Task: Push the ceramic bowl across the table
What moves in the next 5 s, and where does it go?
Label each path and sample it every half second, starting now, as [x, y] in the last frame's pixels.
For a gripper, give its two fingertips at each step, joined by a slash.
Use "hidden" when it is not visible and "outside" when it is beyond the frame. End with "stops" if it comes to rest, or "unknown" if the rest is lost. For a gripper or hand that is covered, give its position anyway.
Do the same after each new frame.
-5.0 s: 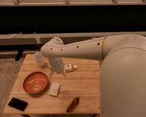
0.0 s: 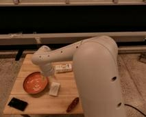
red ceramic bowl: [36, 83] [36, 83] [36, 83] [36, 83] [36, 83] [37, 83] [38, 83] [39, 84] [39, 84] [40, 84] [41, 84]
robot's right gripper: [43, 82]/[57, 79] [43, 82]/[56, 79] [43, 82]/[56, 79] [43, 83]/[56, 80] [43, 86]/[55, 81] [41, 87]/[53, 82] [42, 88]/[53, 82] [45, 87]/[56, 81] [47, 87]/[58, 81] [50, 86]/[62, 81] [51, 86]/[62, 81]

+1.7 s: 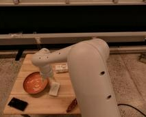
red ceramic bowl: [36, 83] [37, 83] [37, 83] [38, 84] [39, 84] [40, 84] [41, 84] stops
robot's right gripper: [43, 85]/[55, 81] [42, 86]/[54, 81] [41, 88]/[53, 82] [44, 87]/[55, 82] [47, 87]/[58, 81] [49, 86]/[61, 81] [49, 86]/[61, 81] [50, 85]/[62, 81] stops

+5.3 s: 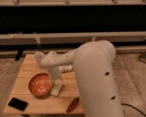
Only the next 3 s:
red ceramic bowl: [41, 84] [43, 85] [45, 85] [47, 86] [48, 86] stops
white sponge: [56, 89] [58, 90] [60, 90] [62, 91] [63, 91] stops
robot's right gripper: [51, 86]/[63, 81] [53, 86]/[65, 82] [55, 87]/[67, 83] [57, 87]/[69, 84] [59, 87]/[71, 84] stops

